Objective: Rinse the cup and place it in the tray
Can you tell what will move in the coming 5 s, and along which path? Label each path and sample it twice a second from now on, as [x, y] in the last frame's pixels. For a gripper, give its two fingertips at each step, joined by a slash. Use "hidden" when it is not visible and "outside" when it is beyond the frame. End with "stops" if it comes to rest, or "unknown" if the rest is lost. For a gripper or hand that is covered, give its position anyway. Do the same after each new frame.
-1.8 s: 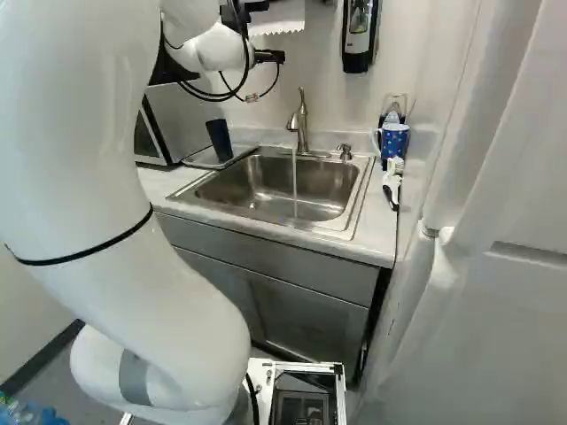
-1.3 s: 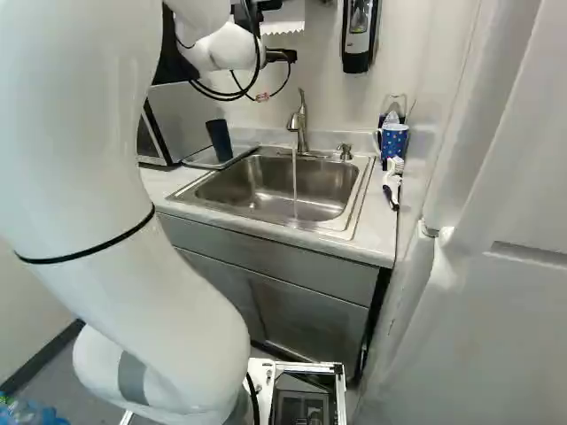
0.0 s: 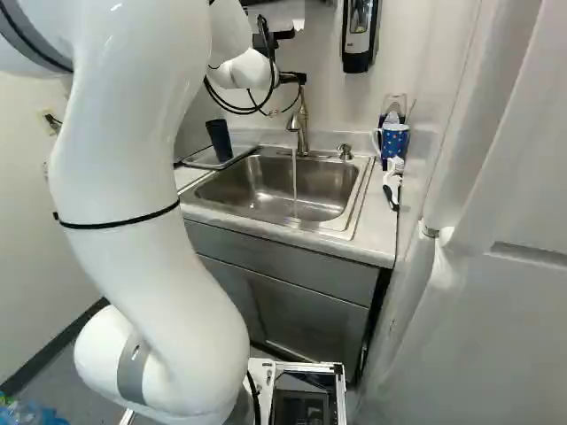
black two-finger gripper: [261, 81]/[303, 81] [261, 82]/[303, 81] [260, 83]/[302, 82] [260, 86]/[302, 85] [255, 92]/[300, 89] [251, 94]/[297, 92] [248, 96]/[295, 94] [247, 98]/[294, 96] [249, 100]/[297, 98] [255, 104]/[304, 103] [258, 120]/[306, 120]

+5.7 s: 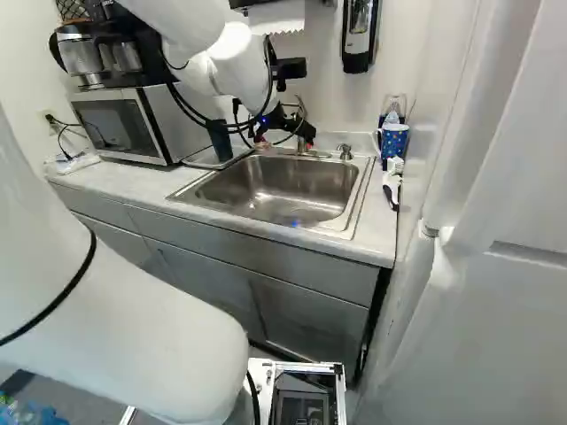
black two-finger gripper: [262, 142]/[310, 144] [263, 160]/[307, 160] [263, 160]/[307, 160] [265, 139]/[311, 138] [267, 117]/[313, 115] [263, 90]/[310, 89] [257, 78]/[304, 77] [254, 79]/[300, 78] [252, 84]/[297, 83] [252, 92]/[297, 90] [251, 95]/[296, 93]

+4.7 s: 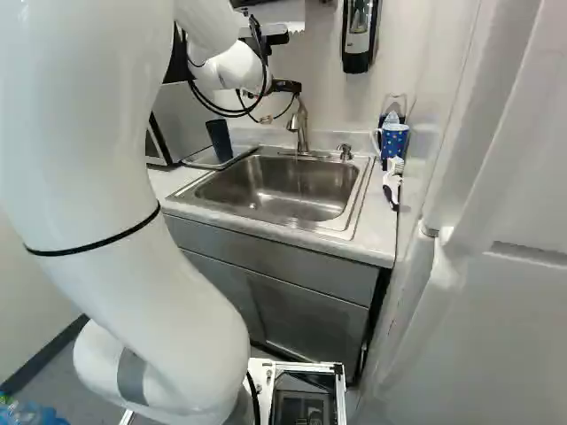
black two-finger gripper: [252, 96]/[297, 93] [251, 95]/[296, 92] [253, 92]/[299, 90] [260, 104]/[306, 102] [266, 115]/[313, 114] [265, 138]/[312, 139] [263, 150]/[311, 152] stops

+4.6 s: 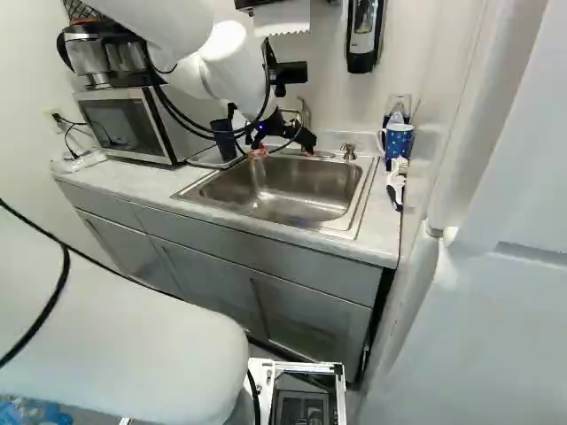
metal faucet lever: [304, 103] [308, 102] [317, 100] [323, 98] [328, 96] [327, 96] [326, 95] [313, 94] [297, 94] [288, 94] [287, 94]

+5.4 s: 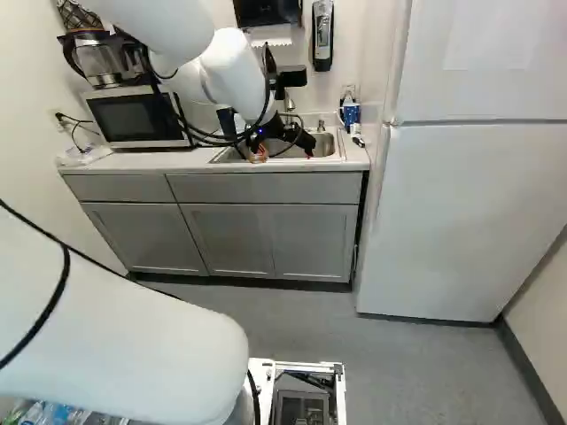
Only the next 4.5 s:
black two-finger gripper: [262, 155]/[309, 158] [261, 161]/[307, 162] [257, 167]/[303, 169] [252, 176]/[297, 178] [246, 186]/[291, 188] [241, 194]/[287, 196] [238, 198]/[284, 200] [236, 203]/[282, 205] stops

